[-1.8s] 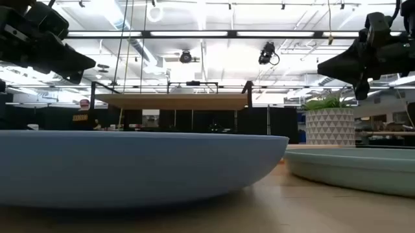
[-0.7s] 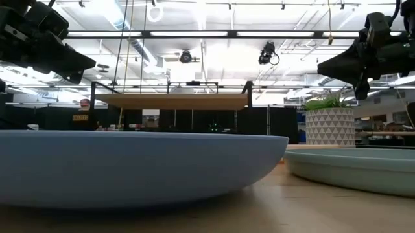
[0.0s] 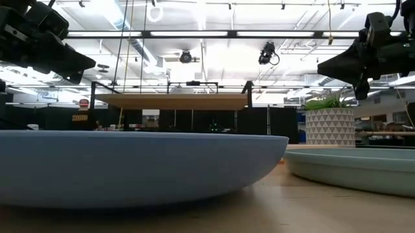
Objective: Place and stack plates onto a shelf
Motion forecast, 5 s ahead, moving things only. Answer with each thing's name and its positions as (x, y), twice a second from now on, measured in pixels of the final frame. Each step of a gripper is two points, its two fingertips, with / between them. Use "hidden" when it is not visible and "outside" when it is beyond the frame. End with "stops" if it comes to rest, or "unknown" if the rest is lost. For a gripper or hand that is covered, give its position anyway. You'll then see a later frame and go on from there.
beige plate: (327, 153) (327, 153) (327, 153) (327, 153) (327, 153) (327, 153) (327, 153) (327, 153) (329, 153) (335, 143) (308, 121)
robot's left gripper: (94, 63)/(93, 63) (98, 42)/(97, 41) (102, 46)/(102, 45) outside (95, 28)/(94, 27) (118, 42)/(111, 34) (119, 43)/(111, 35) (111, 16)/(100, 4) (106, 1)/outside stops
robot's right gripper: (317, 68)/(317, 72) (317, 50)/(317, 54) (319, 36)/(319, 40) (301, 38)/(300, 41) (262, 39)/(261, 42) (296, 96)/(295, 97) (334, 134)/(332, 133) (335, 146)/(332, 144) (338, 153)/(336, 151) (348, 148)/(348, 148) (312, 100)/(312, 100)

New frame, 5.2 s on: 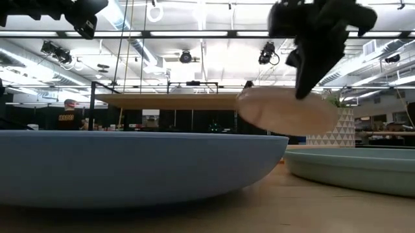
blue plate: (117, 169) (117, 169) (117, 169) (117, 169) (117, 169) (116, 169) (106, 169) (91, 170) stops
green plate: (379, 172) (379, 172) (379, 172) (379, 172) (379, 172) (376, 172) (363, 172) (350, 171) stops
beige plate: (287, 111) (290, 137) (291, 143) (291, 145) (292, 146) (292, 146) (288, 146) stops
terracotta plate: hidden hidden hidden hidden hidden hidden hidden hidden (386, 93) (361, 104) (320, 122)
robot's left gripper: (107, 3)/outside (107, 3)/outside (107, 5)/outside (105, 17)/(95, 4) (104, 19)/(94, 6) stops
robot's right gripper: (299, 100)/(299, 100) (304, 139)/(302, 138) (311, 112)/(303, 113) (356, 123)/(350, 123) outside outside outside outside outside (334, 109)/(334, 109) (302, 120)/(302, 120)

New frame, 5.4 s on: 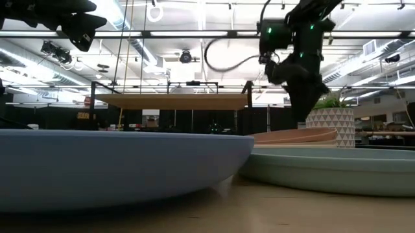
green plate: (350, 171) (350, 171) (350, 171) (358, 148) (366, 126) (294, 107) (276, 124) (281, 134) stops
robot's left gripper: (105, 21)/(96, 9) (104, 26)/(95, 13) (104, 25)/(95, 13) (104, 25)/(95, 13) (104, 24)/(95, 12) (108, 31)/(98, 19) (105, 15)/(90, 3) (110, 47)/(90, 36) (124, 94)/(108, 93) (136, 127)/(122, 129) (132, 134)/(117, 135)
robot's right gripper: (297, 119)/(301, 121) (315, 106)/(321, 110) (360, 146)/(365, 145) (379, 159)/(381, 158) (370, 106)/(370, 106) (310, 99)/(311, 99) (293, 115)/(294, 115) (286, 90)/(290, 90) (247, 55)/(251, 58) (238, 71)/(241, 73) (238, 82)/(240, 82)

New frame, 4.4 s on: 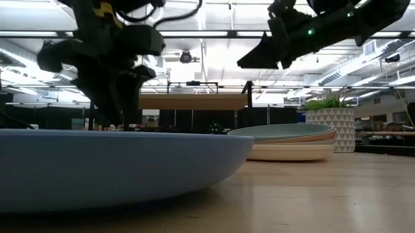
robot's left gripper: (136, 124)/(122, 126) (133, 129)/(118, 130) (122, 158)/(109, 161) (134, 132)/(134, 132) (133, 128)/(133, 128) (130, 135)/(117, 137) (114, 106)/(100, 108) (120, 74)/(110, 72) (115, 63)/(104, 59) (99, 101)/(87, 98) (109, 73)/(99, 70)
robot's right gripper: (238, 65)/(241, 67) (238, 81)/(240, 81) (238, 79)/(241, 79) (240, 81)/(243, 81) (240, 81)/(243, 81) (240, 80)/(242, 81) (241, 62)/(243, 66) (242, 59)/(244, 64) (259, 83)/(261, 86) (293, 100)/(297, 104) (297, 121)/(303, 119)

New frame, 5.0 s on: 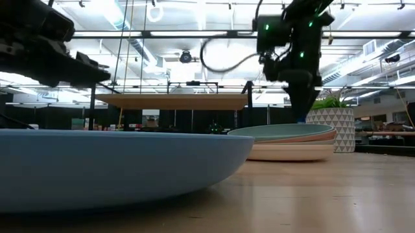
green plate: (281, 134) (280, 135) (280, 133) (270, 132) (268, 132) (272, 132) (289, 120) (284, 88) (249, 44) (214, 43) (224, 52)
beige plate: (286, 146) (286, 146) (286, 146) (274, 145) (272, 145) (277, 145) (292, 135) (285, 102) (248, 56) (212, 51) (223, 61)
terracotta plate: (286, 138) (285, 139) (285, 140) (273, 139) (270, 139) (276, 140) (291, 128) (284, 95) (249, 50) (213, 47) (223, 57)
peach plate: (285, 153) (285, 153) (285, 153) (274, 151) (272, 151) (278, 151) (297, 153) (301, 154) stops
robot's left gripper: (109, 73)/(99, 70) (104, 57)/(95, 53) (83, 48)/(70, 43) (68, 43)/(51, 34) (66, 46)/(48, 37) (66, 35)/(48, 27) (66, 34)/(48, 26) (67, 30)/(49, 21) (67, 21)/(49, 11) (68, 19)/(50, 9) (67, 24)/(49, 14)
robot's right gripper: (297, 121)/(303, 119) (294, 136)/(301, 136) (313, 142)/(320, 143) (302, 148)/(312, 149) (301, 150)/(309, 150) (303, 150)/(307, 150) (309, 130)/(310, 131) (303, 109)/(304, 110) (264, 59)/(265, 61) (227, 59)/(228, 60) (222, 73)/(223, 74)

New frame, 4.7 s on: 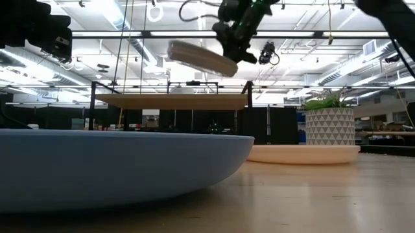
green plate: (204, 54) (237, 51) (270, 48) (283, 97) (292, 120) (293, 138) stops
beige plate: (202, 61) (236, 61) (270, 61) (285, 111) (293, 135) (296, 150) stops
terracotta plate: (203, 58) (237, 57) (271, 55) (285, 104) (293, 127) (295, 144) stops
robot's left gripper: (68, 19)/(50, 9) (68, 29)/(50, 20) (66, 29)/(48, 18) (66, 28)/(48, 18) (65, 32)/(47, 22) stops
robot's right gripper: (222, 69)/(222, 70) (240, 66)/(240, 67) (268, 68)/(268, 69) (294, 104)/(295, 105) (303, 126)/(304, 126) (302, 133)/(305, 135) (306, 133)/(309, 134) (310, 129)/(312, 130) (308, 129)/(311, 129) (307, 127)/(310, 128) (308, 133)/(310, 133)

